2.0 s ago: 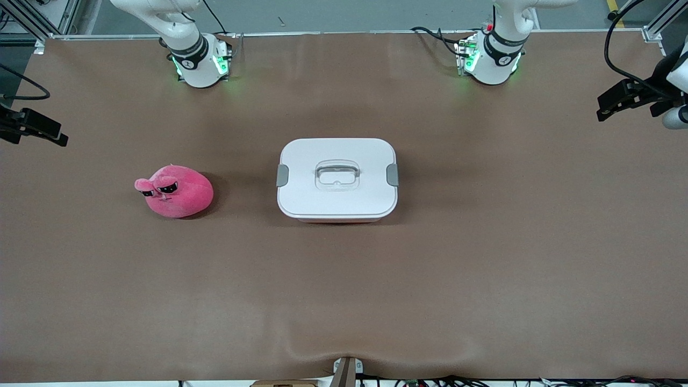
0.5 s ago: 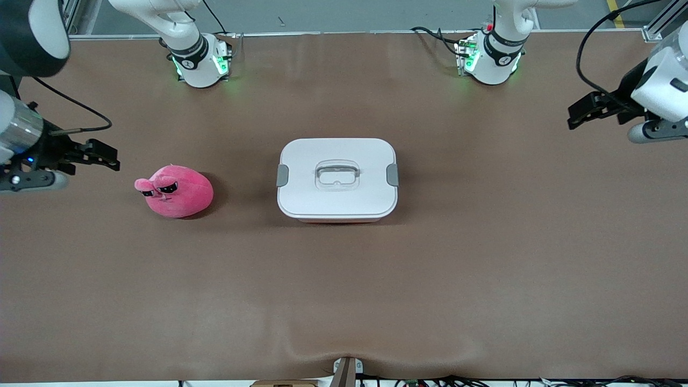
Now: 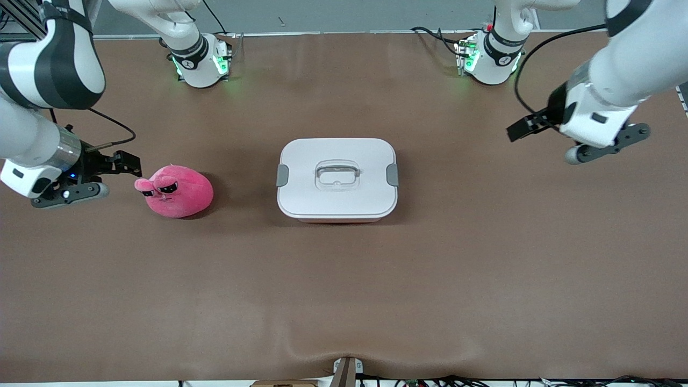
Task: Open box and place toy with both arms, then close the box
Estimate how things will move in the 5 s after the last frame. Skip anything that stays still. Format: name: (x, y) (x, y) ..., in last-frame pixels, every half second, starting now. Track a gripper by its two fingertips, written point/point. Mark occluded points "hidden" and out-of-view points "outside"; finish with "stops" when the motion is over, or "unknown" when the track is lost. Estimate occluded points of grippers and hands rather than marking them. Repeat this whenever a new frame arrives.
robot's left gripper: (510, 138)/(548, 123) (464, 147)/(494, 123) (426, 160)/(448, 131) (399, 168)/(411, 136) (370, 169)/(375, 137) (354, 171)/(353, 144) (343, 170)/(341, 145) (339, 168)/(339, 146) (336, 169)/(337, 148) (331, 172)/(331, 153) (332, 175)/(333, 156)
robot's right gripper: (102, 182)/(139, 173) (129, 182)/(162, 174) (142, 183)/(173, 175) (149, 182)/(168, 176) (157, 180)/(162, 179) (159, 179)/(160, 179) (156, 180)/(156, 180) (154, 180)/(155, 180) (150, 180)/(150, 180) (141, 177)/(142, 176) (143, 177)/(144, 177)

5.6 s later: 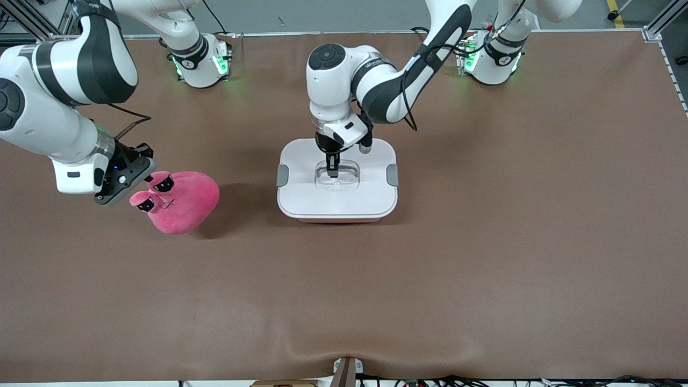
pink plush toy: (179, 201) (180, 200) (182, 199) (183, 199) (182, 198) (208, 188) (235, 177) (263, 167) (275, 165) (287, 165) (294, 165)
white box lid with grey handle: (338, 177) (338, 179) (337, 180) (339, 180) (369, 185) (406, 193) (444, 202) (482, 211) (483, 210) (480, 208) (477, 207)
robot's left gripper: (333, 177)/(333, 164) (334, 173)/(334, 170) (333, 174)/(333, 172) (333, 171)/(333, 169) (364, 175)/(364, 172) (428, 198)/(428, 195) (473, 208)/(474, 206) (488, 208)/(490, 205) (488, 207)/(489, 204) stops
robot's right gripper: (148, 178)/(149, 178) (148, 178)/(149, 178) (153, 177)/(153, 177) (153, 177)/(153, 177) (153, 177)/(153, 177) (170, 173)/(170, 172) (198, 160)/(199, 160) (237, 146)/(237, 146) (270, 139)/(270, 138) (286, 137)/(286, 137) (290, 135)/(290, 135)

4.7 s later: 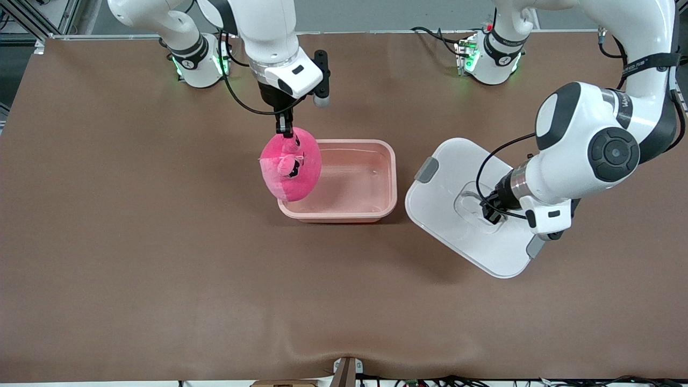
pink plush toy: (290, 164) (296, 165) (302, 166) (303, 168) (321, 175) (352, 184) (350, 184) hidden hidden hidden hidden
white box lid with grey handle: (478, 207) (476, 207) (474, 207) (472, 207) (472, 207) (472, 207) (446, 197) (401, 190) (355, 186) (341, 183) (336, 182)
robot's left gripper: (484, 206)/(485, 203) (483, 205)/(484, 203) (481, 205)/(482, 203) (478, 205)/(479, 203) (479, 206)/(480, 204) (480, 206)/(481, 204) (457, 198)/(458, 196) (400, 186)/(401, 184) (354, 180)/(354, 178) (337, 175)/(337, 173) (333, 175)/(333, 173)
robot's right gripper: (289, 136)/(289, 135) (290, 136)/(290, 136) (290, 138)/(290, 138) (289, 140)/(289, 139) (290, 143)/(290, 141) (289, 154)/(289, 129) (269, 167)/(273, 136) (211, 183)/(229, 150) (168, 188)/(194, 156) (108, 196)/(143, 167) (70, 192)/(110, 169)

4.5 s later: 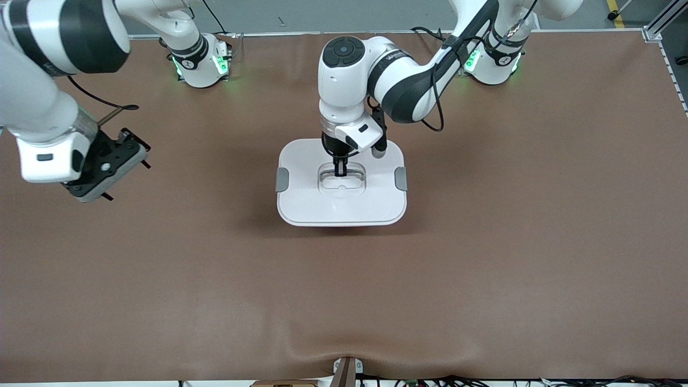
robot's left gripper: (338, 175)/(338, 173) (333, 175)/(333, 173) (331, 174)/(331, 171) (331, 172)/(331, 170) (331, 172)/(331, 170) (334, 171)/(334, 169) (339, 175)/(339, 167) (352, 164)/(360, 135) (429, 180)/(449, 149) (504, 178)/(535, 152) (555, 158)/(595, 143)
robot's right gripper: (111, 196)/(145, 167) (72, 193)/(112, 169) (57, 178)/(99, 170) (50, 165)/(91, 165) (33, 158)/(74, 159) stops

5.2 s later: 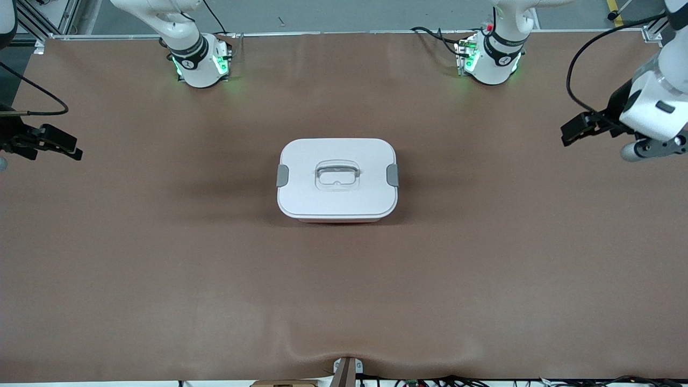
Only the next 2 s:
robot's left gripper: (565, 143)/(608, 134) (574, 119)/(620, 114) (583, 117)/(630, 113) (583, 116)/(631, 112) (582, 112)/(630, 107)

